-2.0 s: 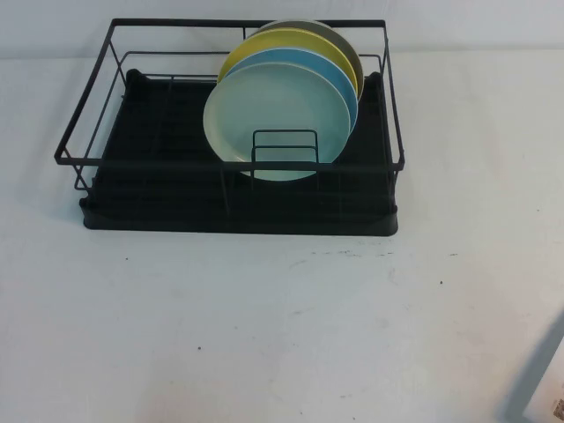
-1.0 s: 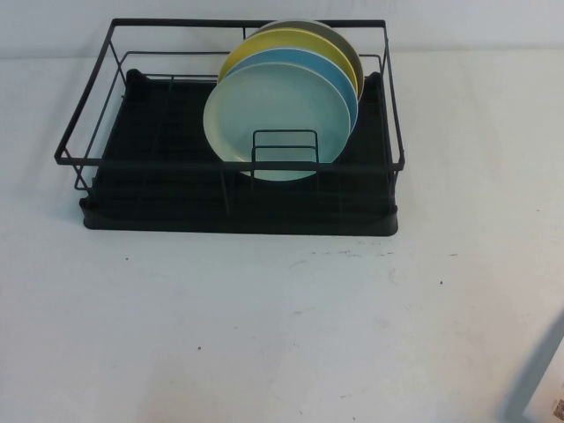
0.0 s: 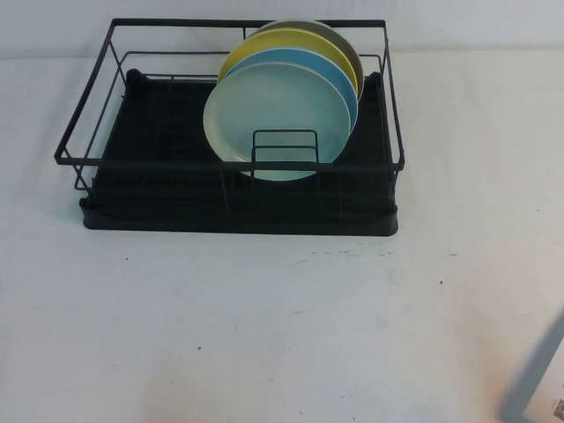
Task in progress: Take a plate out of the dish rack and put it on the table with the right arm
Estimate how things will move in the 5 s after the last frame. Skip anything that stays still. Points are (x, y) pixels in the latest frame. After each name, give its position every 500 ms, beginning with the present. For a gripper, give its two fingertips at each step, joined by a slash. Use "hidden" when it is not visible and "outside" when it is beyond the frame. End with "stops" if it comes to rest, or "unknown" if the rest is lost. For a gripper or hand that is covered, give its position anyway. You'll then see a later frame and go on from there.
robot's right gripper: outside outside outside (487, 143)/(487, 143) (371, 112)/(371, 112) (321, 110)/(336, 91) (315, 103)/(331, 79) (313, 103)/(330, 80) (315, 98)/(332, 75) (315, 104)/(332, 83) (319, 99)/(329, 86)

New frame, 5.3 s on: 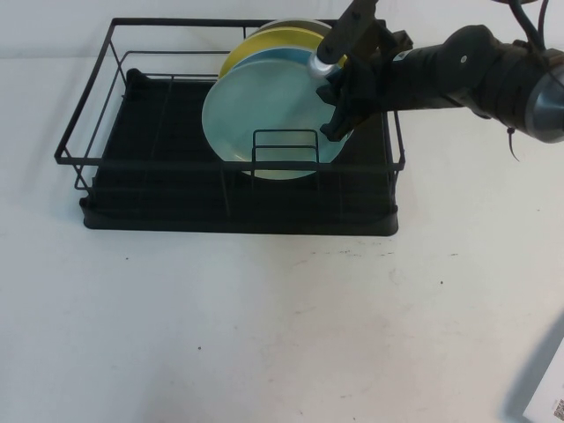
pale green plate: (275, 119) (269, 95) (258, 71) (298, 63) (351, 138) (313, 237) (290, 284) (284, 293) (286, 291) (289, 291) (285, 298)
robot's right gripper: (323, 93)/(326, 89) (323, 68)/(327, 64) (322, 42)/(325, 38) (373, 31)/(378, 27) (434, 127)/(439, 125) (394, 250)/(398, 251) (350, 292)/(354, 293) (349, 299)/(353, 299) (350, 293)/(356, 293) (354, 281)/(362, 282) (350, 286)/(371, 285)

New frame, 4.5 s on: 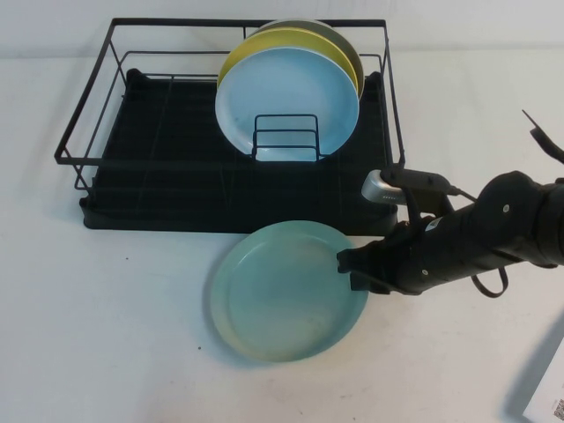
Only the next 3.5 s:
robot's right gripper: (354, 281)/(362, 282) (350, 286)/(371, 285) (403, 262)/(403, 262) (483, 260)/(483, 260) outside outside outside outside

